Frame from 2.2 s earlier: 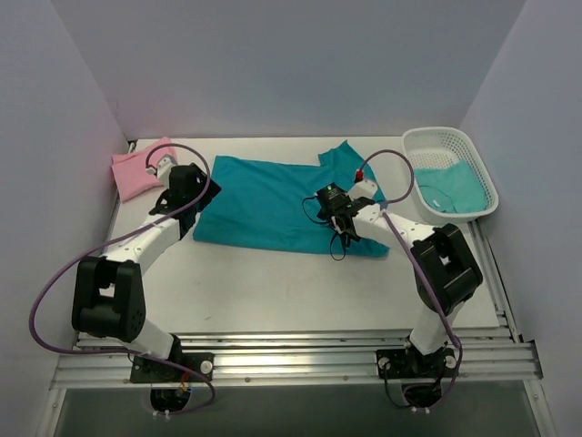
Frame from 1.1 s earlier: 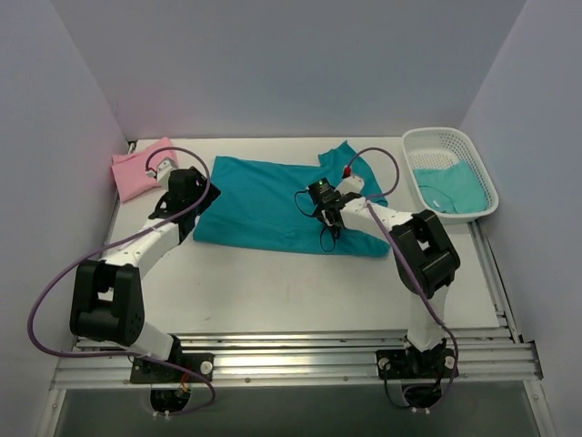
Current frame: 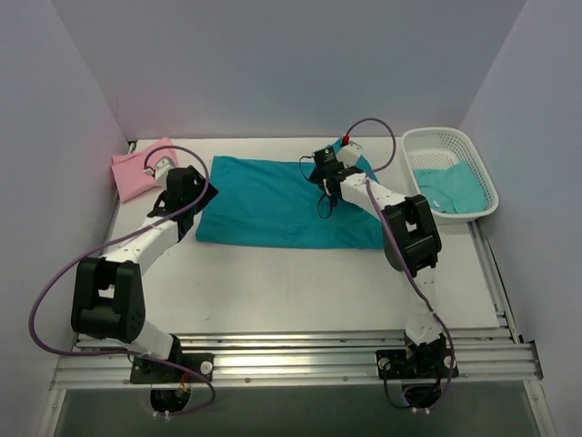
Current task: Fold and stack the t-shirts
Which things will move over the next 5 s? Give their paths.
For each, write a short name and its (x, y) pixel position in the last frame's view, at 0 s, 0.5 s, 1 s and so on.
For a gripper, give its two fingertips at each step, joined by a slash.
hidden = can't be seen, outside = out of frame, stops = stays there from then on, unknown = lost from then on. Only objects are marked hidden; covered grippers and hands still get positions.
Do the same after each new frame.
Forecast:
robot's left gripper: (195, 202)/(212, 186) (199, 176)/(215, 161) (208, 182)/(223, 168) (206, 173)/(221, 159) (207, 171)/(222, 158) (203, 176)/(216, 162) (203, 165)/(215, 152) (219, 161)/(229, 150) (227, 160)/(227, 160) (221, 156)/(221, 155) (220, 159)/(220, 159)
robot's right gripper: (320, 178)/(335, 187) (348, 140)/(369, 155) (347, 137)/(366, 150) (339, 133)/(355, 145) (343, 144)/(345, 145) (344, 146)/(344, 146) (345, 147)/(345, 147) (345, 147)/(345, 147) (345, 147)/(345, 147) (349, 145)/(349, 145) (351, 138)/(351, 138)

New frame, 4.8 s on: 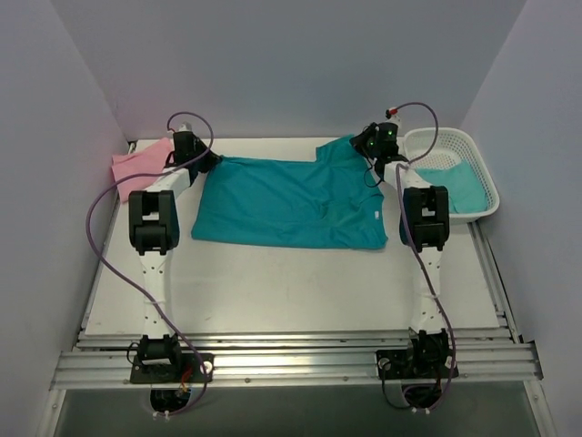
dark teal t-shirt: (292, 199) (290, 201) (289, 208) (287, 216) stops
robot's left gripper: (220, 157)/(220, 157) (216, 157)/(217, 156) (210, 173)/(210, 173) (206, 187)/(207, 187) (207, 183)/(208, 183) (191, 193)/(218, 184) (193, 176)/(220, 166) (209, 186)/(234, 178) (214, 184)/(238, 177) (217, 185)/(240, 177) (219, 184)/(241, 177)
robot's right gripper: (351, 139)/(351, 139) (350, 142)/(350, 142) (346, 160)/(346, 160) (357, 188)/(357, 188) (362, 205)/(362, 205) (369, 207)/(389, 223) (349, 180)/(368, 194) (316, 188)/(335, 199) (299, 183)/(319, 192) (307, 171)/(320, 177) (316, 196)/(323, 200)

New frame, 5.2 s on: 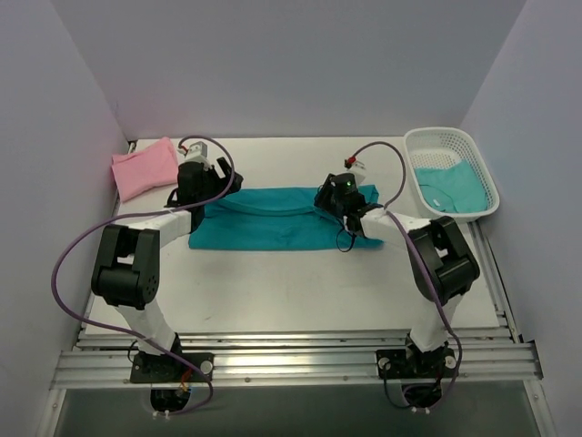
dark teal t-shirt: (286, 218) (286, 218) (286, 218) (286, 218) (286, 218) (287, 219) (289, 222) (291, 224) (293, 227) stops
robot's left gripper: (220, 184)/(242, 177) (223, 183)/(244, 176) (228, 183)/(249, 177) (230, 185)/(250, 179) (231, 186)/(251, 180) (231, 187)/(251, 181) (224, 187)/(244, 180) (220, 208)/(239, 198) (233, 228)/(253, 220) (243, 212)/(265, 206) (310, 176)/(334, 180)
robot's right gripper: (317, 197)/(325, 201) (332, 228)/(339, 230) (322, 170)/(324, 171) (317, 193)/(317, 193) (328, 207)/(328, 207) (322, 231)/(322, 231) (322, 234)/(322, 234) (335, 219)/(335, 219) (346, 228)/(346, 228) (351, 230)/(357, 232) (355, 228)/(372, 235)

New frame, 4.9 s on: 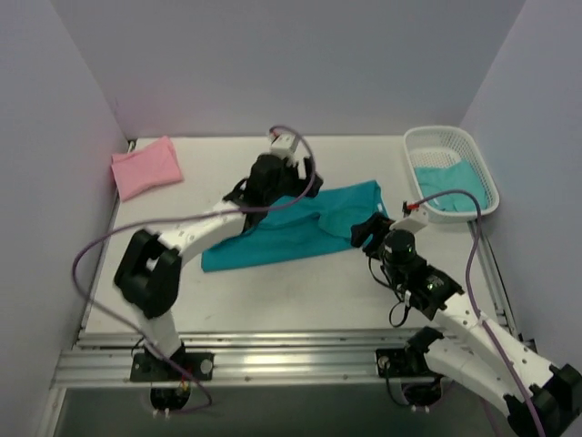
dark teal t-shirt: (296, 228) (300, 226) (305, 222) (283, 215) (257, 205) (240, 199) (240, 199) (239, 200) (235, 200) (261, 199) (264, 201)
robot's left gripper: (297, 179)/(322, 182) (332, 199)/(351, 205) (341, 195)/(356, 202) (305, 182)/(317, 182) (242, 151)/(256, 140) (247, 107)/(241, 96) (192, 165)/(202, 152) (174, 223)/(191, 204) (169, 220)/(186, 201) (199, 225)/(219, 209) (219, 256)/(243, 245)
robot's right gripper: (354, 228)/(371, 235) (372, 229)/(388, 238) (378, 230)/(395, 239) (380, 226)/(395, 234) (376, 223)/(391, 230) (350, 221)/(364, 227) (268, 242)/(281, 244) (237, 244)/(248, 246) (230, 254)/(230, 254) (279, 243)/(279, 243) (287, 252)/(303, 257)

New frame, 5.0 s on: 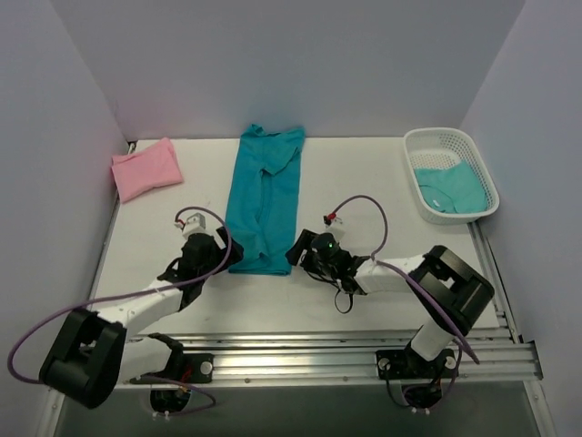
dark teal t-shirt: (265, 201) (265, 201) (265, 201) (265, 201) (269, 205) (272, 215) (272, 217) (272, 213) (270, 203) (270, 202) (269, 193)
robot's left gripper: (219, 258)/(242, 247) (216, 275)/(240, 263) (225, 264)/(248, 252) (234, 261)/(245, 256) (247, 259)/(247, 259) (251, 278)/(251, 278) (247, 286)/(247, 286) (248, 265)/(248, 265) (241, 234)/(241, 234) (246, 215)/(246, 215) (248, 200)/(249, 199)
robot's right gripper: (288, 254)/(304, 260) (289, 270)/(301, 273) (285, 267)/(294, 269) (282, 266)/(285, 267) (294, 270)/(294, 270) (314, 276)/(314, 276) (321, 277)/(321, 277) (315, 251)/(315, 251) (303, 221)/(303, 221) (303, 205)/(303, 205) (299, 196)/(306, 199)

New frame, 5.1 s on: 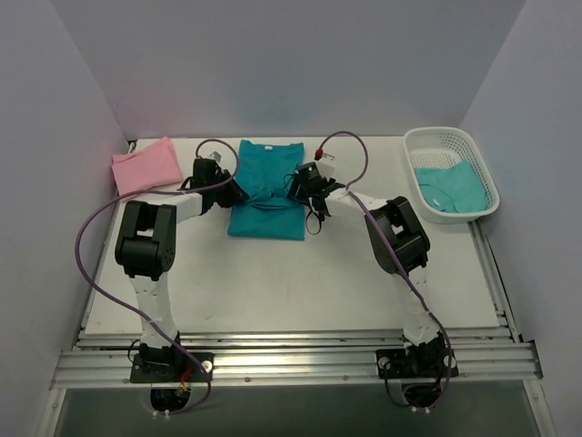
dark teal t-shirt: (268, 191) (258, 182) (253, 178) (254, 180) stops
robot's left gripper: (245, 199)/(249, 196) (232, 178)/(247, 165) (232, 142)/(244, 125) (220, 144)/(233, 126) (198, 147)/(211, 129) (199, 148)/(212, 131) stops
robot's right gripper: (295, 193)/(311, 199) (302, 174)/(320, 182) (297, 153)/(317, 161) (254, 174)/(254, 174) (243, 205)/(243, 205) (249, 203)/(249, 203) (256, 194)/(256, 194) (250, 189)/(257, 191) (240, 195)/(240, 195) (241, 197)/(241, 197) (249, 199)/(249, 199)

